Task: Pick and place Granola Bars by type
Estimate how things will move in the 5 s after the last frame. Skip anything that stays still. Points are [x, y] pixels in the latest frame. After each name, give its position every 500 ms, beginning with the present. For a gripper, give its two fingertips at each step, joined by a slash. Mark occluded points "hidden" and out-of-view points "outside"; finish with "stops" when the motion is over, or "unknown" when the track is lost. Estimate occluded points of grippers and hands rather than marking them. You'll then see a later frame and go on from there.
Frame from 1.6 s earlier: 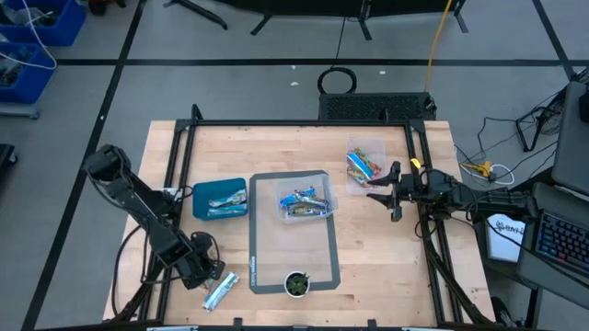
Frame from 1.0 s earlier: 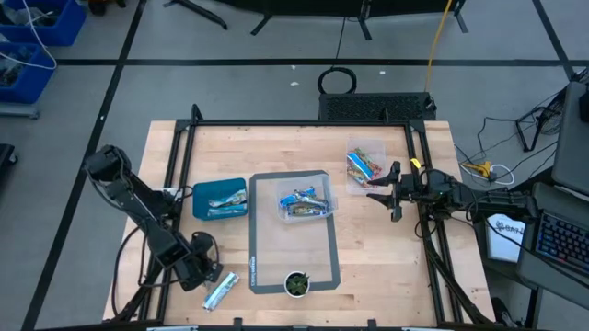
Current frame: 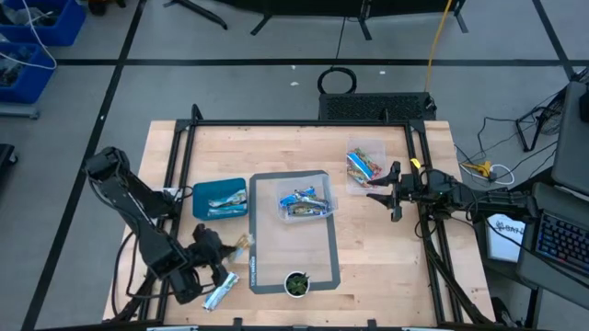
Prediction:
granola bar in light blue and clear wrapper: [237, 249] [251, 223] [256, 207] [239, 237] [224, 265] [247, 237] [261, 203] [249, 184] [235, 181] [222, 188] hidden
robot's left gripper: [235, 249]/[235, 249] [247, 225]/[247, 225] [253, 203]/[253, 203] [241, 241]/[241, 241] [219, 266]/[219, 266] [248, 241]/[248, 241] [262, 201]/[262, 201] [251, 176]/[251, 176] [236, 178]/[236, 178] [216, 185]/[216, 185] [212, 202]/[212, 202]

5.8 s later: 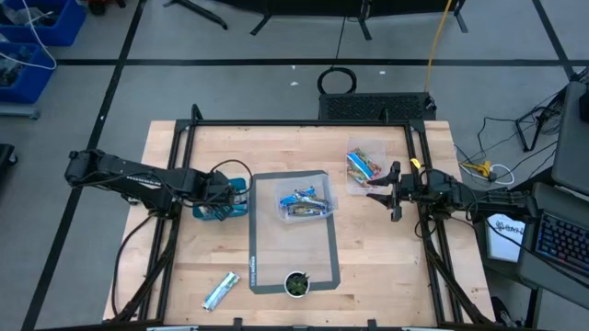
granola bar in silver and light blue wrapper: [221, 291] [221, 291] [221, 291] [221, 291] [221, 291] [221, 291] [220, 293] [213, 299] stops
robot's left gripper: [215, 197]/[216, 198] [216, 185]/[219, 187] [250, 193]/[251, 204] [249, 225]/[243, 235] [234, 253]/[230, 261] [233, 273]/[233, 283] [231, 284]/[234, 294] [218, 298]/[223, 306] [211, 286]/[219, 293] stops

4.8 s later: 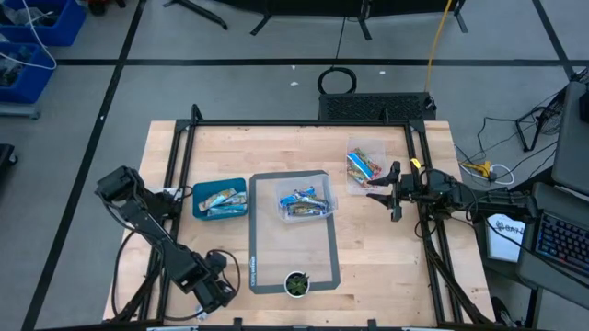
granola bar in silver and light blue wrapper: [212, 300] [210, 297] [211, 298] [213, 297] [214, 293] [225, 271] [238, 242] [237, 203] [229, 185] [223, 180] [225, 183]
robot's left gripper: [209, 285]/[218, 292] [212, 290]/[221, 297] [213, 288]/[221, 294] [209, 282]/[218, 288] [211, 273]/[219, 279] [229, 262]/[230, 263] [251, 237]/[251, 238] [246, 192]/[246, 192] [235, 177]/[235, 177] [225, 172]/[225, 172] [226, 175]/[226, 176]

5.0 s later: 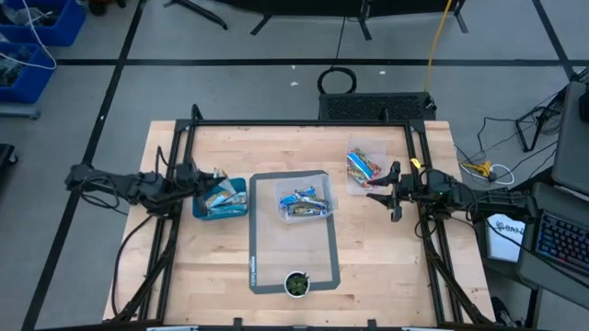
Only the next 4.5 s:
granola bar in silver and light blue wrapper: [225, 183] [221, 191] [219, 198] [226, 200] stops
robot's left gripper: [226, 175]/[226, 176] [224, 183]/[225, 184] [222, 194]/[222, 194] [224, 194]/[227, 198] [227, 174]/[230, 179] [233, 176]/[235, 183] [233, 179]/[234, 187] [233, 183]/[234, 190] stops

